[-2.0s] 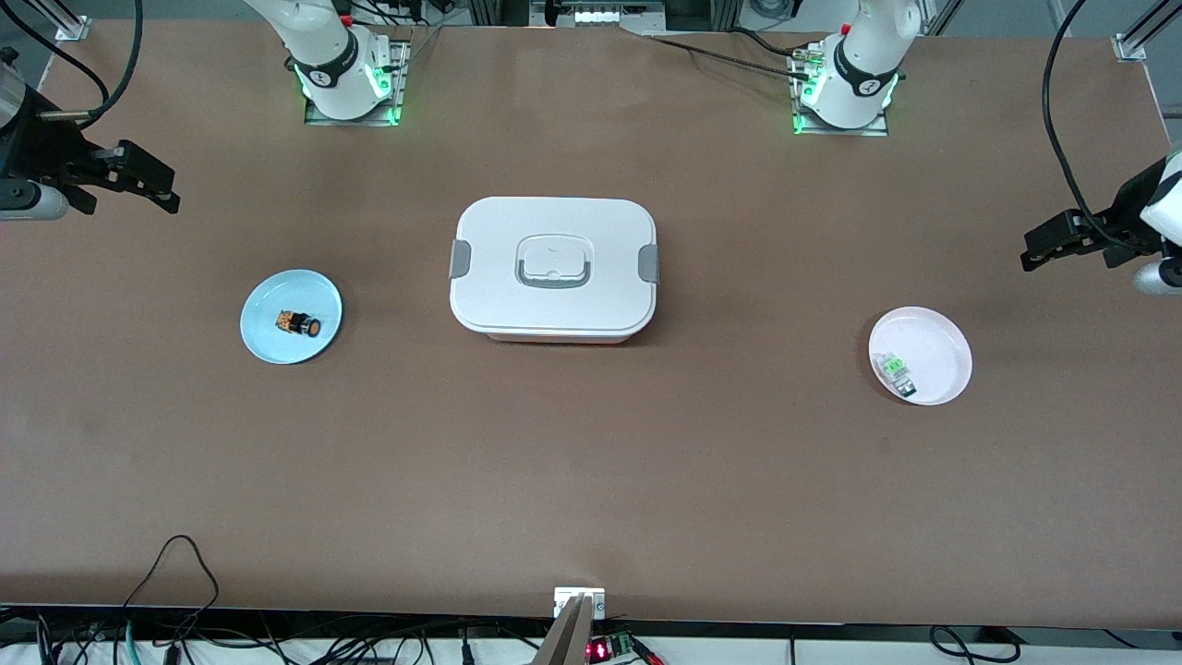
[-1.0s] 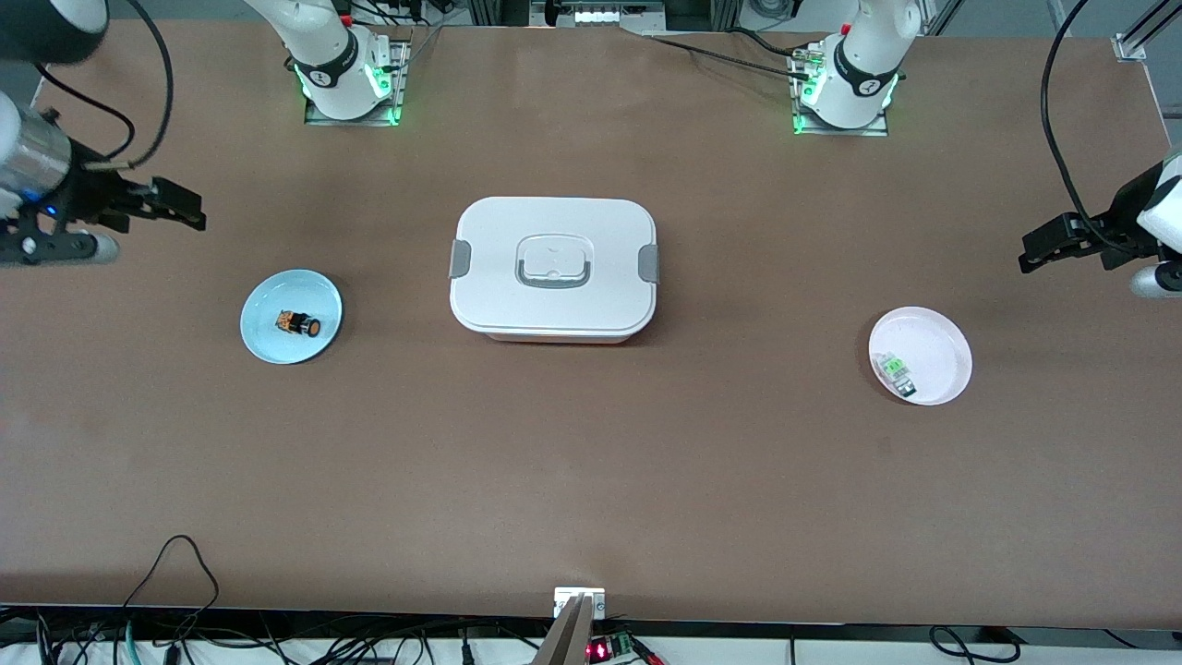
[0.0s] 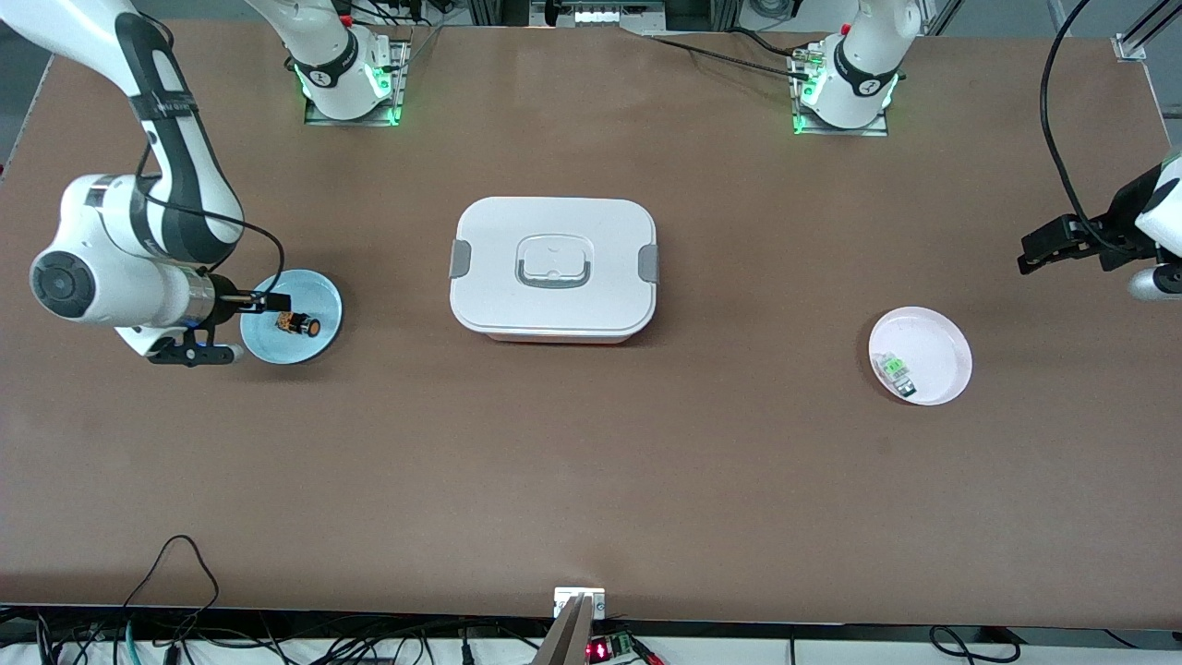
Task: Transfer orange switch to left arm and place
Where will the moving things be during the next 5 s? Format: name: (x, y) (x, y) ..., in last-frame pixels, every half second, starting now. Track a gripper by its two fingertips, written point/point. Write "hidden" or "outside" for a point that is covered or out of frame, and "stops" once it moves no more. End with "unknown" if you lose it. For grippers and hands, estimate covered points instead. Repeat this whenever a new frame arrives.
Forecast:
orange and black switch: (299, 323) (299, 323) (299, 323) (294, 325) (295, 325) (317, 318) (443, 290) (581, 247) (633, 240) (693, 197) (722, 185)
robot's left gripper: (1022, 266)/(1097, 264) (1021, 267)/(1095, 265) (1021, 267)/(1095, 265) (1015, 267)/(1090, 265) (1015, 267)/(1089, 265) (1011, 268)/(1085, 267) (989, 253)/(1056, 258) (892, 235)/(926, 250) (857, 231)/(868, 238) (855, 238)/(864, 233) (844, 220)/(851, 217)
robot's right gripper: (235, 305)/(285, 306) (266, 321)/(312, 321) (272, 323)/(317, 324) (277, 324)/(313, 325) (254, 329)/(295, 326) (297, 327)/(336, 314) (427, 303)/(458, 277) (573, 261)/(601, 234) (613, 262)/(650, 223) (684, 218)/(719, 169) (707, 211)/(740, 162)

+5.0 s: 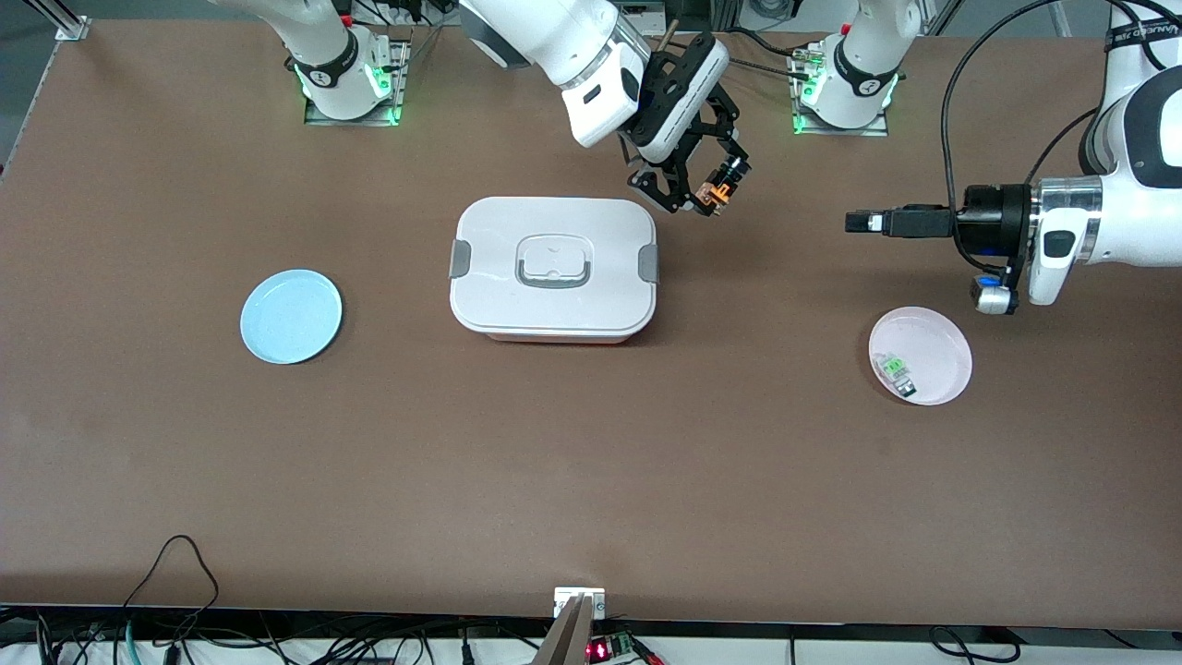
orange and black switch: (722, 185) (723, 185) (748, 183) (746, 183) (748, 182) (750, 181) (754, 178) (772, 184) (813, 209) (865, 242) (923, 282)
robot's left gripper: (846, 222)/(854, 219) (789, 208)/(795, 207) (736, 199)/(750, 200) (734, 203)/(747, 202) (731, 204)/(742, 201) (736, 199)/(743, 198) (740, 197)/(746, 196) (761, 204)/(767, 202) (790, 228)/(799, 226) (845, 259)/(865, 258) (915, 293)/(940, 293)
robot's right gripper: (708, 211)/(740, 162) (708, 211)/(740, 162) (733, 209)/(765, 160) (733, 210)/(765, 162) (733, 211)/(765, 162) (735, 208)/(767, 159) (738, 206)/(771, 156) (728, 214)/(769, 153) (702, 242)/(744, 184) (586, 305)/(634, 259) (413, 331)/(468, 297)

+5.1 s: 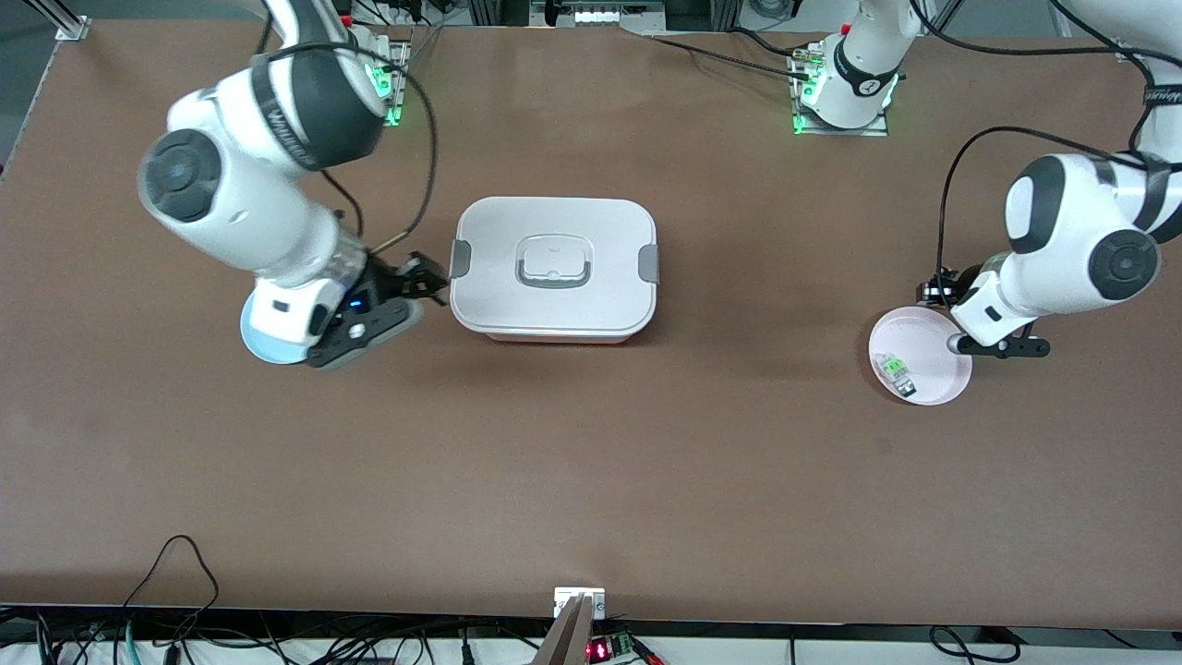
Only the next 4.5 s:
orange and black switch: (934, 290) (924, 316) (929, 333) (929, 342) stops
robot's left gripper: (920, 299)/(945, 300) (917, 324)/(941, 326) (926, 345)/(950, 348) (924, 351)/(957, 355) (922, 354)/(975, 359) (951, 337)/(1015, 343) (998, 272)/(1074, 274) (1011, 229)/(1093, 233) (988, 230)/(1069, 235) (988, 229)/(1068, 235)
robot's right gripper: (382, 332)/(439, 301) (237, 315)/(300, 300) (147, 273)/(214, 271) (127, 253)/(198, 252) (108, 238)/(180, 237) (105, 212)/(178, 215) stops

